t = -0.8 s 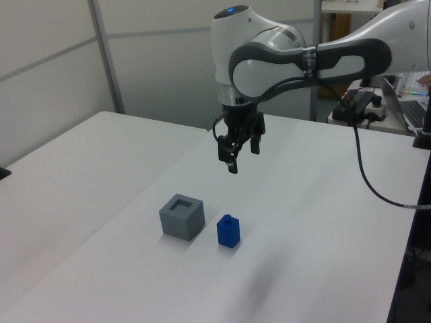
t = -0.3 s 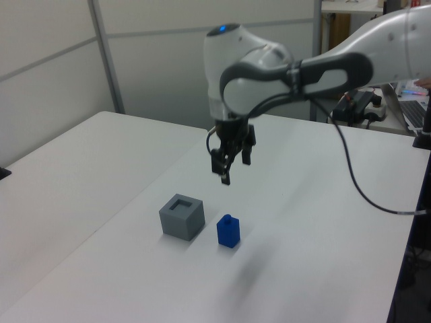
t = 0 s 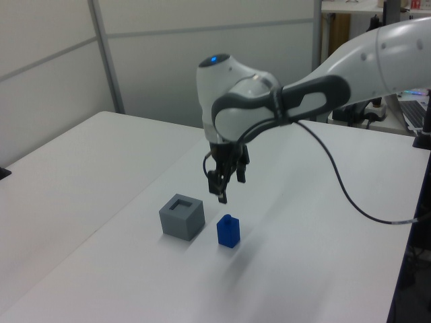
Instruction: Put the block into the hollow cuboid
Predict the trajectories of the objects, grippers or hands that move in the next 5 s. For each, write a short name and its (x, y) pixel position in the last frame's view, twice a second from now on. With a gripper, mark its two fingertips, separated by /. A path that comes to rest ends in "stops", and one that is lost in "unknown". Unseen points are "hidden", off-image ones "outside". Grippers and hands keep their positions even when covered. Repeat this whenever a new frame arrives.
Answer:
blue block with knob: (228, 231) (228, 231) (228, 230) (222, 217) (208, 190) (196, 182) (186, 191) (182, 196) (180, 201) stops
gripper: (241, 183)/(224, 202) (244, 208)/(231, 228) (240, 216)/(229, 232) (232, 216)/(225, 227) (216, 175)/(207, 184) (207, 174)/(197, 183) (197, 181)/(187, 190) (192, 187)/(183, 196) (188, 191)/(179, 201) (199, 187)/(182, 205) (218, 175)/(198, 192)

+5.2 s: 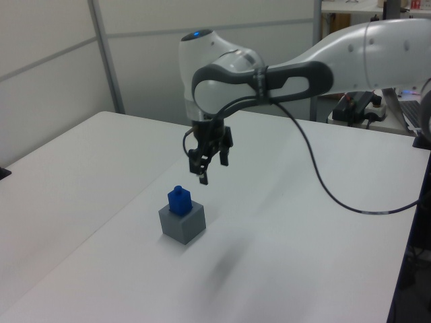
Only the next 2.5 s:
gripper: (224, 166)/(205, 183) (242, 153)/(223, 171) (244, 152)/(225, 170) (244, 148)/(225, 166) stops

